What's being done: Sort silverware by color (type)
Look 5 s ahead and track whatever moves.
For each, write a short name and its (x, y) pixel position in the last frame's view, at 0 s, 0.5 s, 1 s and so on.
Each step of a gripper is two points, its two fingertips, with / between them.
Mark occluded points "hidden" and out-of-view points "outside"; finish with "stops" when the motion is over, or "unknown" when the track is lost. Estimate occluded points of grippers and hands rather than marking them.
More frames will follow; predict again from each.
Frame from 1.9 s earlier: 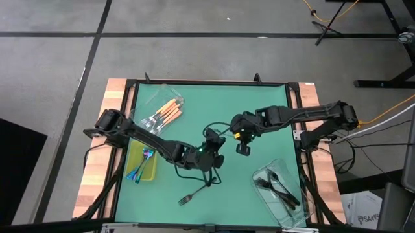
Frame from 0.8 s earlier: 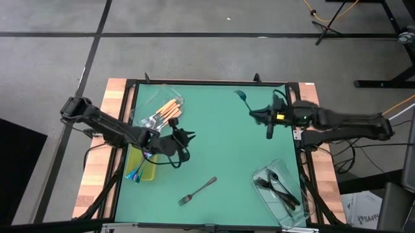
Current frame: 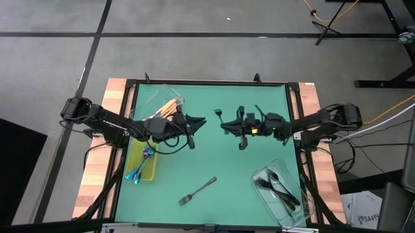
iridescent blue fork: (222, 122) (215, 125) (211, 127) (210, 128) (209, 128) (209, 129) (209, 128) (190, 138) (158, 155) (138, 165) (138, 165)
robot's left gripper: (206, 119)/(206, 121) (208, 124)/(208, 126) (207, 125)/(208, 127) (207, 125)/(208, 127) (207, 125)/(208, 127) (207, 126)/(207, 126) (207, 125)/(207, 126) (200, 129)/(200, 129) (163, 154)/(163, 154) (142, 156)/(142, 156) (141, 157)/(141, 157)
robot's right gripper: (222, 125)/(222, 125) (209, 128)/(209, 128) (210, 130)/(210, 130) (209, 131)/(209, 131) (209, 131)/(209, 131) (209, 131)/(209, 131) (209, 132)/(208, 130) (213, 136)/(213, 131) stops

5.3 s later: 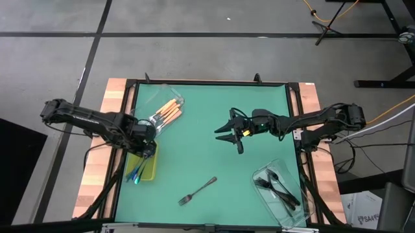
robot's left gripper: (142, 157)/(142, 157) (142, 157)/(142, 157) (142, 157)/(142, 157) (141, 156)/(144, 157) (144, 157)/(146, 157) (158, 146)/(160, 147) (183, 145)/(184, 146) (195, 167)/(196, 169) (200, 184)/(200, 186) (197, 190)/(198, 192) (196, 191)/(197, 193)
robot's right gripper: (215, 138)/(215, 132) (215, 138)/(215, 132) (215, 138)/(215, 133) (215, 138)/(215, 133) (215, 138)/(215, 133) (216, 139)/(215, 134) (216, 139)/(216, 135) (218, 151)/(216, 146) (221, 168)/(220, 162) (223, 173)/(222, 167) (223, 173)/(222, 167)

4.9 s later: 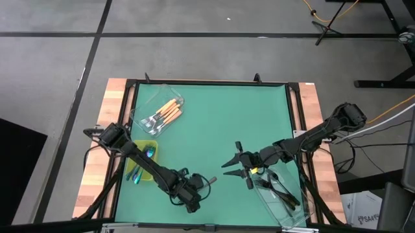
dark metal fork: (196, 192) (196, 192) (196, 192) (201, 190) (214, 187) (225, 180) (230, 175) (231, 174) (231, 174) (233, 176) (237, 179)
robot's left gripper: (196, 191)/(197, 193) (195, 192)/(196, 194) (195, 193)/(195, 195) (196, 193)/(196, 193) (209, 187)/(209, 187) (221, 176)/(221, 177) (224, 170)/(224, 170) (226, 169)/(226, 169) (226, 168)/(226, 170) (226, 173)/(225, 175) (224, 178)/(223, 180)
robot's right gripper: (223, 173)/(222, 167) (223, 173)/(222, 167) (223, 173)/(222, 167) (223, 173)/(222, 167) (224, 175)/(223, 170) (228, 179)/(229, 176) stops

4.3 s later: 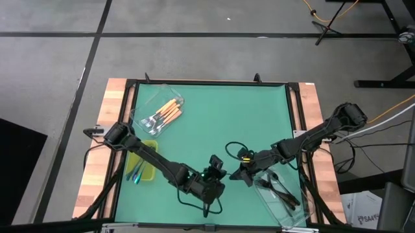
dark metal fork: (231, 175) (235, 178) (239, 181) (248, 184) (263, 188) (276, 191) stops
robot's left gripper: (226, 172)/(225, 174) (226, 173)/(225, 175) (219, 193)/(219, 195) (215, 201)/(215, 203) (215, 201)/(215, 203) (216, 200)/(215, 202) stops
robot's right gripper: (229, 178)/(229, 178) (230, 177)/(230, 177) (237, 183)/(237, 183) (257, 197)/(257, 197) (277, 204)/(277, 204) (283, 201)/(283, 201) (286, 201)/(286, 201) (282, 194)/(282, 194) stops

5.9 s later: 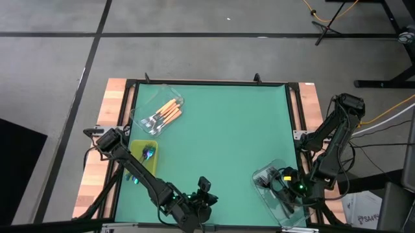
robot's left gripper: (218, 197)/(217, 199) (222, 195)/(222, 197) (234, 187)/(233, 189) (233, 171)/(233, 174) (192, 124)/(192, 127) (139, 97)/(139, 99) (140, 104)/(140, 106) (143, 111)/(144, 113) (152, 119)/(152, 121) (159, 121)/(159, 123) (162, 122)/(163, 124)
robot's right gripper: (280, 198)/(283, 196) (265, 192)/(267, 190) (242, 175)/(243, 171) (231, 161)/(230, 156) (259, 125)/(257, 120) (297, 108)/(294, 104) (304, 101)/(303, 98) (301, 106)/(300, 102) (297, 108)/(296, 105) stops

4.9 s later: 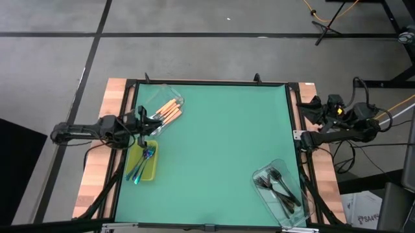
robot's right gripper: (297, 109)/(295, 105) (284, 119)/(284, 115) (271, 126)/(271, 122) (263, 133)/(263, 128) (263, 133)/(263, 127) (261, 132)/(262, 126) (261, 123)/(263, 118) stops

